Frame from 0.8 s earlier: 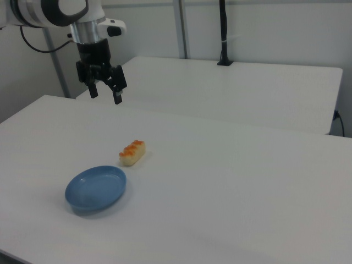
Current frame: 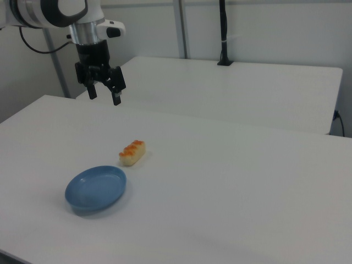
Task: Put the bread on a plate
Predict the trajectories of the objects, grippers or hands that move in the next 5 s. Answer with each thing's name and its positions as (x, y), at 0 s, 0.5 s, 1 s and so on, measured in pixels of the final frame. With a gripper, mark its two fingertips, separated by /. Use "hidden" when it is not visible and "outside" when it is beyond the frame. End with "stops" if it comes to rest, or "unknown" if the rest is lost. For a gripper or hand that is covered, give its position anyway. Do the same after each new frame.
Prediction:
golden bread loaf: (133, 153) (133, 153) (133, 153) (133, 153) (133, 153) (133, 153) (127, 150) (117, 155) (96, 179) (96, 182) (96, 184)
gripper: (118, 104)/(96, 99) (124, 109)/(102, 104) (131, 122)/(110, 117) (134, 138)/(115, 133) (137, 151)/(119, 146) (141, 156)/(125, 151) (139, 149)/(131, 147) (122, 162)/(112, 160) (103, 182)/(93, 179) (106, 181)/(88, 177) (107, 139)/(86, 135)

